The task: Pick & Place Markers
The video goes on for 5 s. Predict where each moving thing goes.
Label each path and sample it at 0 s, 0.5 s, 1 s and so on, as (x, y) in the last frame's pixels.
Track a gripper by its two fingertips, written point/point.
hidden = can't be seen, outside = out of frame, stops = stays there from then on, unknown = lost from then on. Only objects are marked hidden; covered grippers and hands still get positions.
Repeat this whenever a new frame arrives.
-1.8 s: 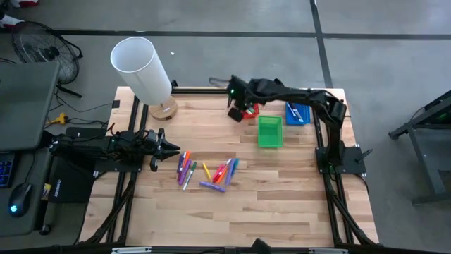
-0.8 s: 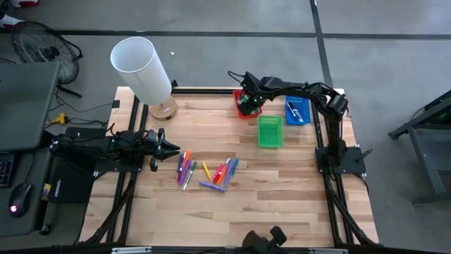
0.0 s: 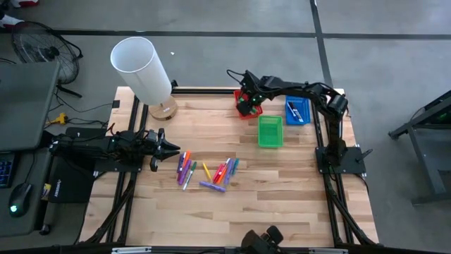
robot's right gripper: (245, 108)/(251, 103) (236, 111)/(241, 105) (234, 140)/(236, 133) (231, 164)/(227, 156) (228, 174)/(222, 168) (231, 175)/(224, 170) (232, 178)/(224, 173) (230, 180)/(223, 175) (231, 182)/(224, 177) (235, 183)/(229, 177) (239, 188)/(235, 183)

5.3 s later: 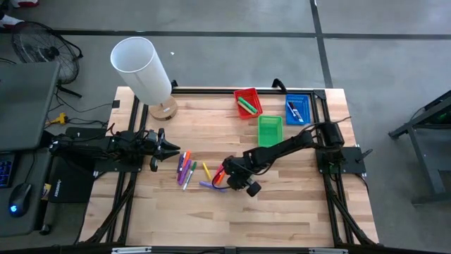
lavender marker: hidden hidden hidden (242, 134) (245, 126) (248, 117) (252, 107) (253, 105) stops
robot's right gripper: (238, 186)/(235, 183) (232, 183)/(231, 181) (231, 169)/(230, 166) (232, 142)/(232, 139) (239, 113)/(240, 111) (242, 99)/(244, 97) (245, 102)/(248, 100) (245, 101)/(247, 100) (242, 104)/(247, 100) (241, 99)/(246, 94) (236, 102)/(240, 97)

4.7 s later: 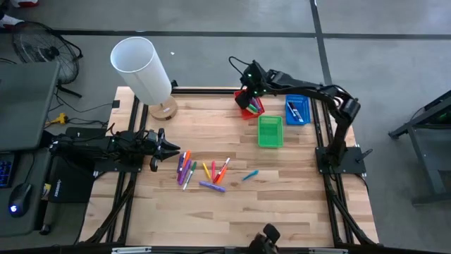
robot's right gripper: (240, 96)/(245, 92) (236, 116)/(238, 109) (242, 145)/(241, 137) (247, 169)/(244, 161) (249, 178)/(246, 171) (251, 180)/(248, 172) (250, 181)/(247, 173) (249, 179)/(248, 177) (249, 179)/(249, 177) (251, 165)/(251, 164) (254, 146)/(255, 145)

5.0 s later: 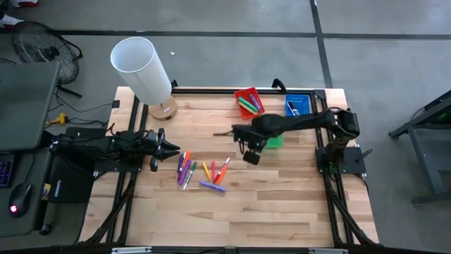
robot's right gripper: (254, 146)/(255, 145) (270, 137)/(271, 136) (270, 131)/(271, 130) (267, 131)/(268, 130) (268, 132)/(270, 130) (269, 134)/(274, 129) (266, 131)/(270, 126) (254, 133)/(258, 128) (239, 145)/(241, 139) (228, 152)/(229, 145) (224, 162)/(224, 155)

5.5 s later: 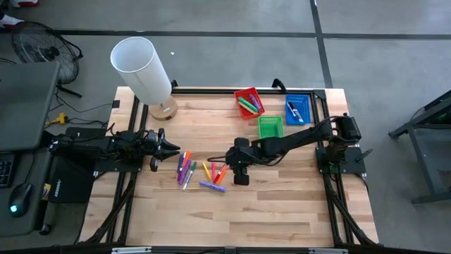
robot's right gripper: (229, 169)/(230, 162) (227, 179)/(225, 172) (223, 181)/(220, 175) (226, 177)/(222, 172) (226, 178)/(221, 173) (229, 181)/(224, 176) (229, 181)/(226, 175) (229, 181)/(227, 175) stops

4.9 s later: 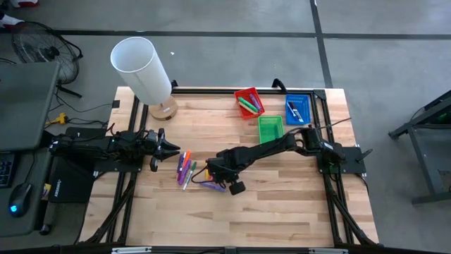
robot's right gripper: (229, 179)/(229, 178) (236, 178)/(236, 177) (246, 168)/(246, 167) (253, 156)/(253, 155) (257, 137)/(258, 136) (273, 132)/(274, 131) (271, 137)/(273, 135) (267, 135)/(271, 133) (257, 141)/(259, 137) (247, 156)/(247, 151) (234, 162)/(232, 152)

